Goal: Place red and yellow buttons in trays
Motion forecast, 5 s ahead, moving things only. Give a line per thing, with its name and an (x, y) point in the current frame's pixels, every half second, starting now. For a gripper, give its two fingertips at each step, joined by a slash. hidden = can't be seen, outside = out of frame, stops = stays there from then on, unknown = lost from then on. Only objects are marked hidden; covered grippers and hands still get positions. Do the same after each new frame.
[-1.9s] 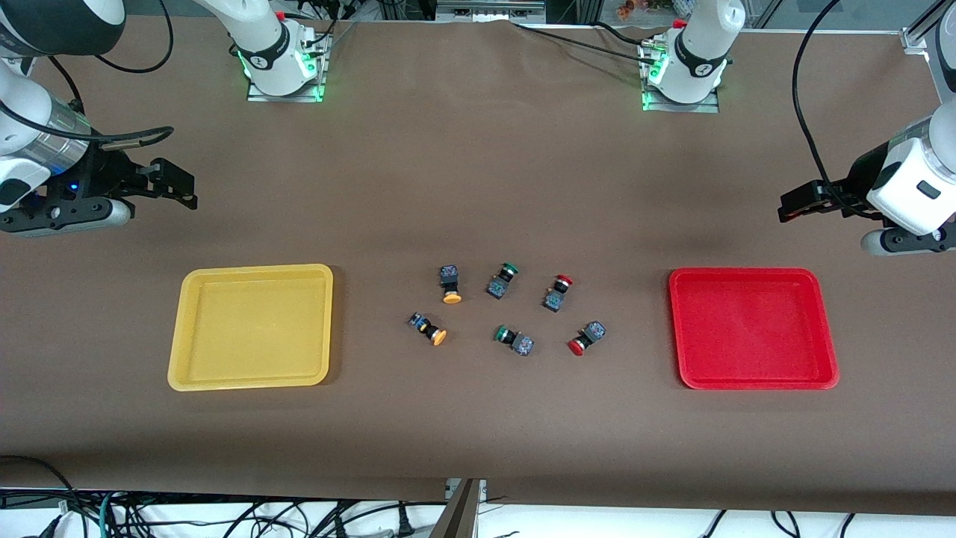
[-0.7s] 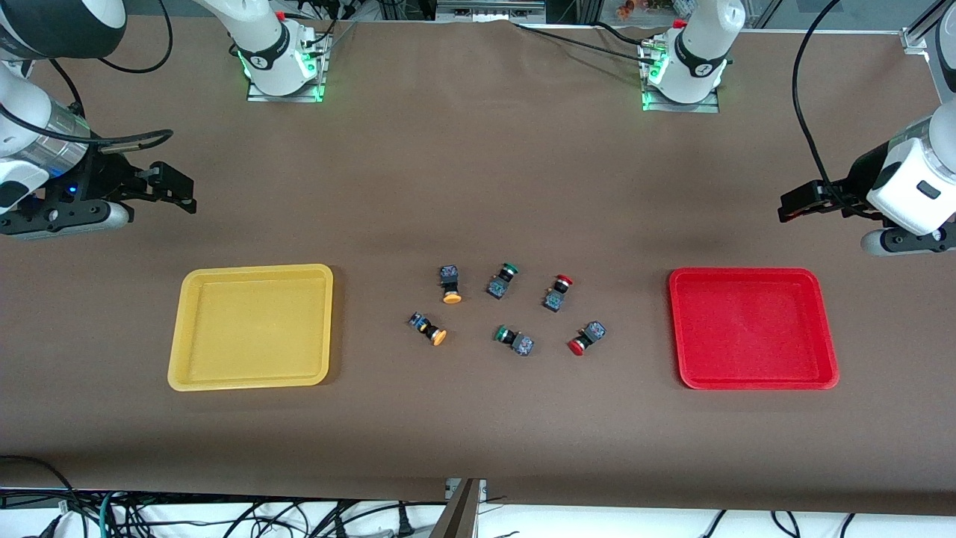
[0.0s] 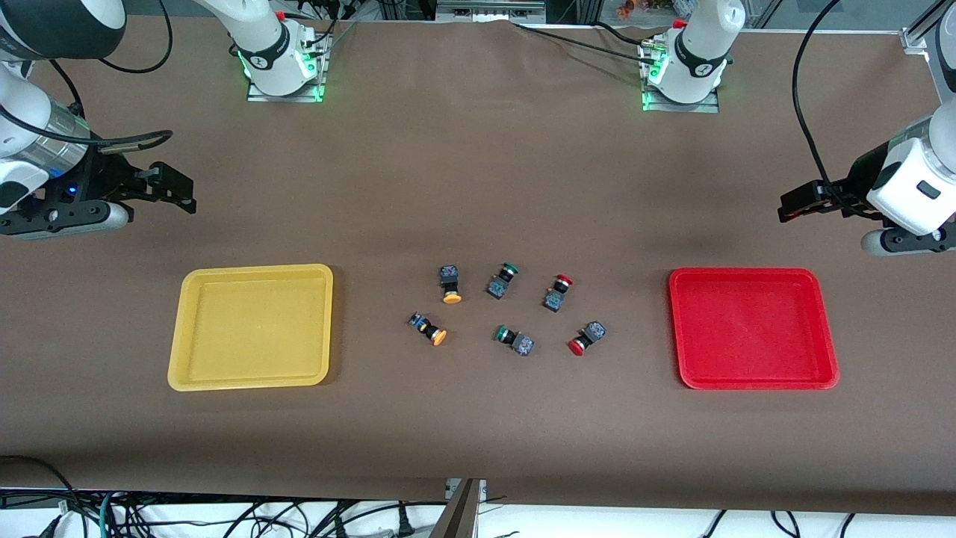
robot's left gripper: (782, 215)/(839, 211) (782, 215)/(839, 211) (782, 215)/(839, 211) (782, 215)/(839, 211) (782, 215)/(839, 211) (782, 215)/(839, 211) (780, 217)/(837, 212) (759, 225)/(815, 222) (689, 255)/(741, 258) (634, 291)/(681, 300) (600, 309)/(640, 327)
robot's right gripper: (136, 218)/(193, 211) (136, 218)/(193, 211) (136, 219)/(193, 211) (136, 219)/(193, 211) (136, 219)/(193, 211) (136, 219)/(193, 211) (175, 241)/(227, 233) (251, 268)/(300, 255) (357, 306)/(398, 291) (403, 325)/(440, 309) (398, 333)/(434, 314)

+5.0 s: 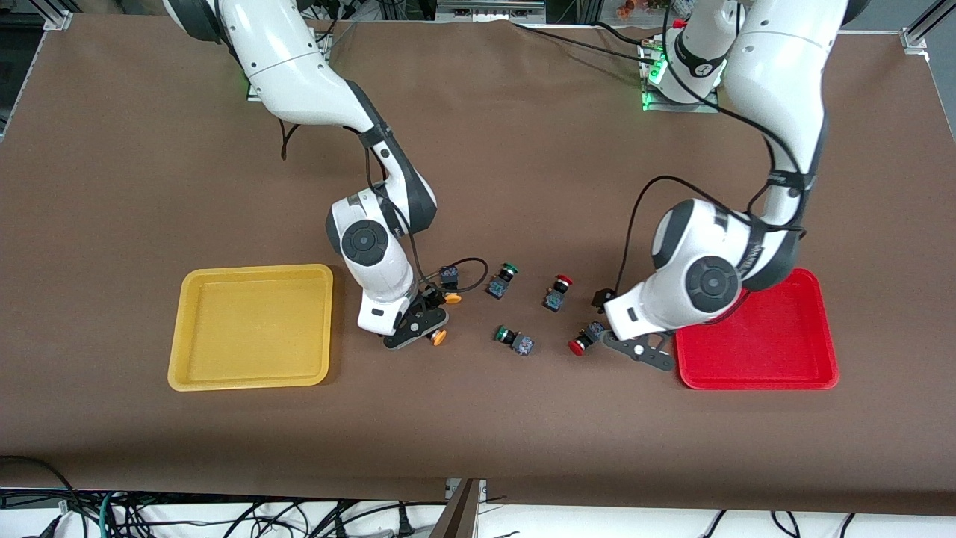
yellow push button: (429, 329) (429, 329) (367, 341) (295, 348) (261, 338) hidden (260, 332) stops
red push button: (587, 338) (587, 338) (587, 338) (587, 338) hidden hidden (672, 353) (725, 342) (802, 327) (806, 320) (799, 320)
robot's left gripper: (602, 309)/(642, 327) (584, 320)/(620, 343) (581, 330)/(615, 353) (581, 328)/(614, 352) (576, 326)/(607, 349) (583, 333)/(598, 344) (630, 350)/(647, 360) (729, 344)/(748, 351) (792, 324)/(810, 327) (795, 316)/(813, 319) (787, 318)/(804, 319)
robot's right gripper: (398, 333)/(434, 314) (404, 334)/(429, 320) (386, 336)/(399, 330) (279, 338)/(292, 330) (244, 324)/(257, 316) (266, 325)/(296, 311) (363, 299)/(395, 292) (432, 278)/(464, 278) (439, 278)/(471, 279) (436, 278)/(467, 279) (435, 278)/(456, 279)

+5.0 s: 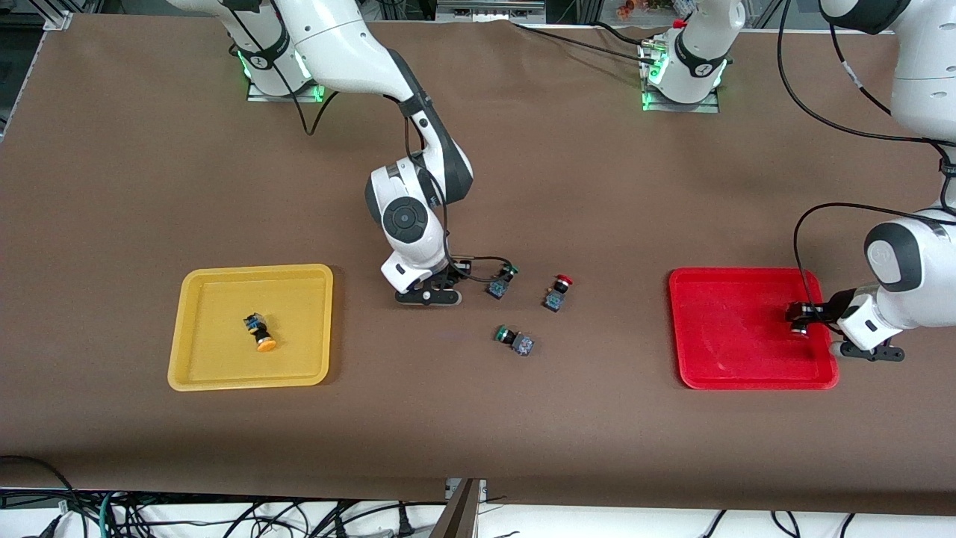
red push button: (557, 293) (557, 293) (557, 293) (557, 293) hidden hidden hidden hidden hidden hidden (683, 331)
robot's left gripper: (788, 317)/(805, 319) (780, 317)/(798, 319) (767, 326)/(805, 331) (703, 328)/(744, 340) (619, 309)/(658, 324) (555, 292)/(593, 309) (543, 291)/(578, 311) (539, 287)/(573, 306) (545, 295)/(560, 303) (599, 322)/(617, 328) (689, 338)/(707, 340)
robot's right gripper: (435, 278)/(456, 279) (432, 280)/(450, 280) (376, 297)/(395, 294) (277, 316)/(295, 310) (282, 311)/(299, 305) (279, 310)/(318, 303) (235, 273)/(283, 267) (209, 250)/(261, 243) (197, 263)/(248, 256) (173, 256)/(226, 247) (128, 213)/(184, 202)

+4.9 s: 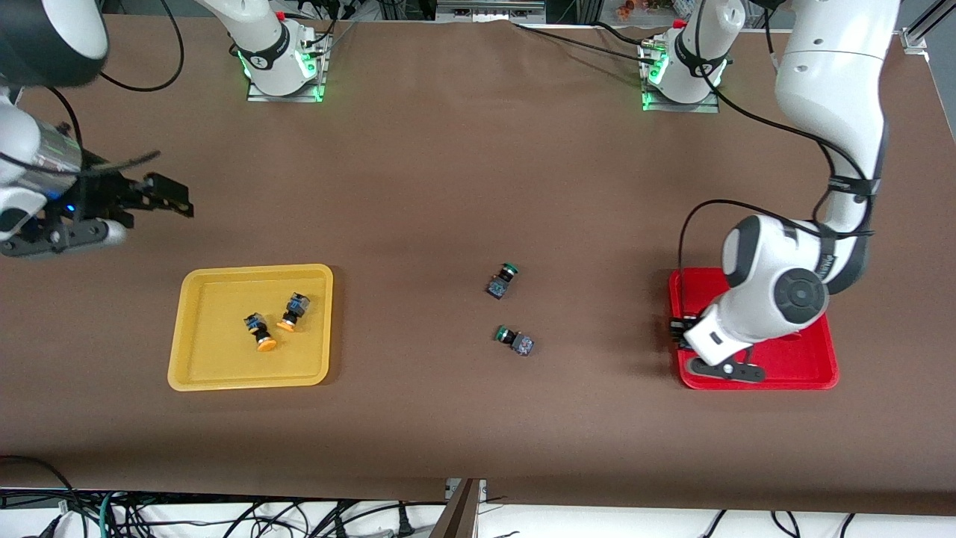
red push button: (680, 332) (701, 326) (722, 321) (732, 319) stops
robot's left gripper: (675, 337)/(693, 339) (725, 331)/(743, 332) (722, 325)/(738, 326) (720, 326)/(738, 327) (717, 328)/(757, 331) (732, 325)/(777, 330) (750, 307)/(800, 315) (801, 279)/(862, 289) (820, 209)/(884, 214) (795, 176)/(855, 177) (792, 184)/(852, 185)
robot's right gripper: (137, 224)/(192, 214) (121, 187)/(177, 177) (128, 193)/(185, 183) (126, 200)/(182, 190) (126, 200)/(182, 190) (120, 202)/(177, 193) (113, 212)/(172, 203) stops

